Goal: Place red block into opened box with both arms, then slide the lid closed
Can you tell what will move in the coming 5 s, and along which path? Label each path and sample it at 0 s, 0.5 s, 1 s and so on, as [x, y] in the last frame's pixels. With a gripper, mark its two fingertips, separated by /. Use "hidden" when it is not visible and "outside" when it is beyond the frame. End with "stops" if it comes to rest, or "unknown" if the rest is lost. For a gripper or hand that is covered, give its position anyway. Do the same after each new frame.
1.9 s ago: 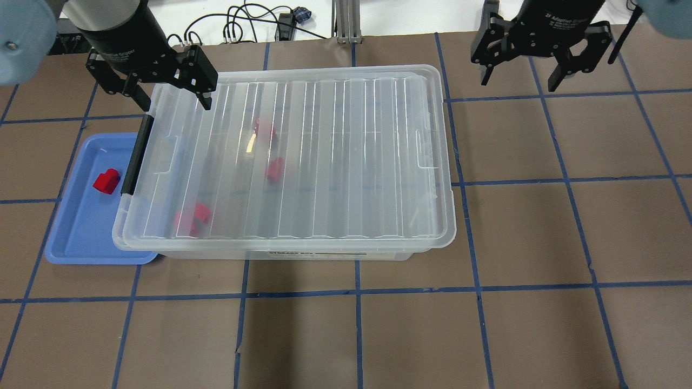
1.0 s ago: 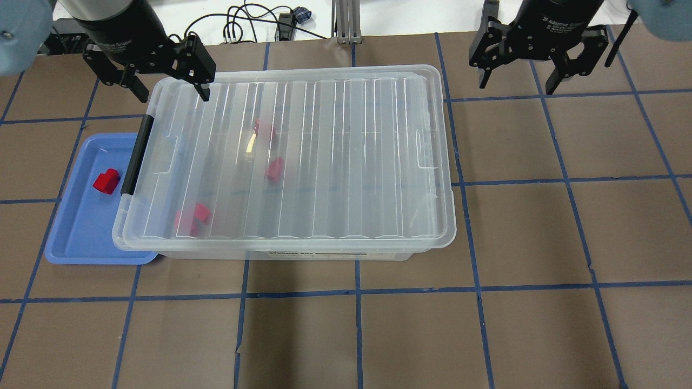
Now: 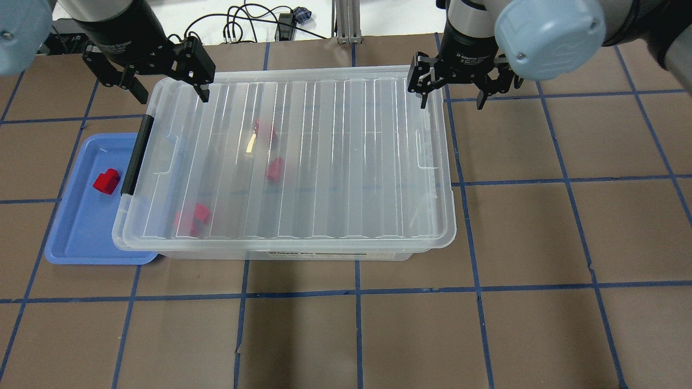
clear plastic lid: [293, 156] [293, 156] [293, 156] [303, 156] [322, 154] [341, 153] [361, 151] [385, 150] [392, 150] [395, 150] [398, 150]
robot's left gripper: [149, 99]/[205, 97] [146, 100]/[203, 98] [136, 103]/[193, 101] [119, 103]/[176, 103] [101, 106]/[156, 107] [50, 133]/[94, 139] [38, 147]/[73, 157] [59, 165]/[88, 174] [76, 171]/[105, 179] [92, 179]/[120, 185] [99, 182]/[111, 185]
robot's right gripper: [427, 104]/[478, 105] [420, 128]/[466, 129] [434, 133]/[480, 131] [447, 133]/[494, 130] [465, 130]/[513, 127] [480, 125]/[529, 124] [501, 120]/[550, 121] [523, 117]/[573, 119] [537, 115]/[588, 117] [533, 111]/[584, 114] [506, 93]/[559, 99]

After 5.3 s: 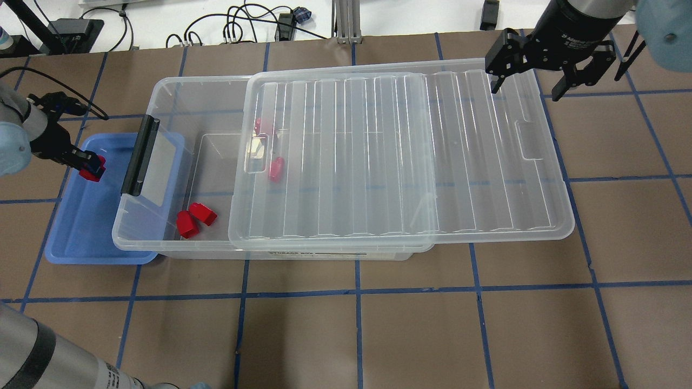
red block: [92, 169] [77, 132] [134, 132] [175, 148] [198, 160] [206, 169] [213, 177] [218, 183] stops
robot's left gripper: [88, 171]/[100, 174] [64, 131]/[78, 134] [130, 134]/[146, 134] [181, 152]/[197, 151] [193, 160]/[208, 159] [203, 170]/[217, 169] [205, 173]/[220, 172] [173, 139]/[211, 138] [166, 113]/[217, 114] [181, 114]/[236, 113] [178, 116]/[235, 114]
robot's right gripper: [495, 89]/[551, 96] [473, 87]/[530, 92] [466, 81]/[523, 85] [466, 82]/[523, 85] [467, 84]/[524, 87] [467, 83]/[524, 86] [467, 84]/[524, 86] [467, 84]/[524, 87] [470, 83]/[526, 86] [545, 81]/[602, 80] [580, 115]/[634, 114]

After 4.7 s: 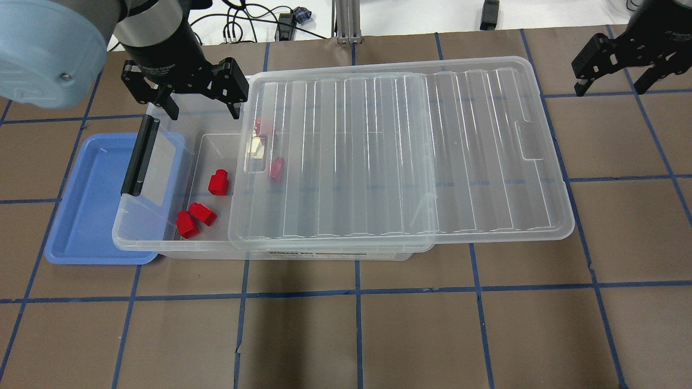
clear plastic lid: [398, 150] [398, 150] [398, 150] [395, 150] [378, 150] [350, 152] [318, 155] [302, 156] stops
robot's left gripper: [180, 115]/[235, 114] [178, 116]/[234, 114] [175, 124]/[232, 122] [176, 125]/[233, 121] [161, 121]/[219, 118] [150, 124]/[209, 121] [148, 126]/[208, 124] [148, 126]/[207, 124] [147, 125]/[207, 123] stops
robot's right gripper: [577, 91]/[633, 89] [573, 131]/[624, 130] [568, 152]/[617, 150] [554, 150]/[601, 150] [535, 148]/[581, 151] [506, 146]/[551, 147] [472, 149]/[518, 149] [459, 149]/[505, 150] [464, 141]/[511, 140] [485, 112]/[543, 111] [490, 102]/[550, 101]

